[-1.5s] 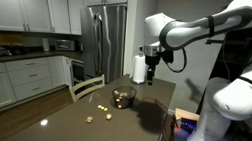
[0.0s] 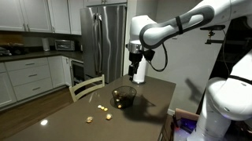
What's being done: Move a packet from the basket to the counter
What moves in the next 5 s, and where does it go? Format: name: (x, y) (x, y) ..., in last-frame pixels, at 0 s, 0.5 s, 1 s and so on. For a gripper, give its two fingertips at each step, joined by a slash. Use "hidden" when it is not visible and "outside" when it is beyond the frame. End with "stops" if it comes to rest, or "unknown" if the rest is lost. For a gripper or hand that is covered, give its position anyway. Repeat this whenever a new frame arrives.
black wire basket: (124, 97) (124, 97) (124, 97) (124, 98) (123, 99) (122, 99) (120, 101) (117, 101) (116, 102) stops
small orange candy packet: (120, 107) (120, 107) (120, 107) (119, 107) (118, 108) (117, 109) (115, 110) (113, 111) (112, 111) stops
gripper: (135, 74)/(131, 80) (128, 83)/(123, 88) (126, 90)/(121, 95) (126, 93)/(122, 97) (123, 97)/(120, 100) (122, 103)/(119, 106) (120, 104)/(117, 108) (117, 105)/(114, 108) (116, 105)/(113, 108) (115, 107)/(113, 109) (114, 107)/(113, 108)

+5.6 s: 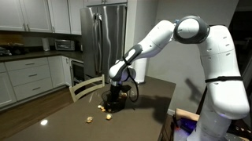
black wire basket: (114, 101) (112, 102) (111, 103) (109, 104) (109, 104) (109, 104) (109, 104) (110, 104) (110, 104) (109, 103) (108, 102)
small orange candy packet: (109, 110) (108, 111) (107, 113) (106, 114) (106, 114) (106, 114) (106, 114) (106, 113) (106, 112) (106, 112) (106, 110)
gripper: (114, 104)/(109, 108) (113, 104)/(108, 109) (112, 107)/(108, 109) (110, 108)/(110, 108) (111, 107)/(109, 109) (110, 104)/(105, 108) (110, 102)/(103, 107) (112, 101)/(104, 106) (111, 101)/(104, 107) (108, 104)/(103, 107) (106, 103)/(104, 104)

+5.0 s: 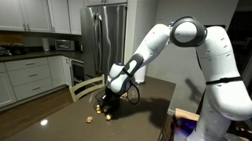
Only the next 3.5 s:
gripper: (106, 103)/(104, 104) (106, 103)/(105, 103) (112, 98)/(111, 98) (114, 93)/(113, 93) (108, 96)/(108, 96) (103, 107)/(103, 108) (99, 113)/(99, 116) (98, 109)/(96, 117)

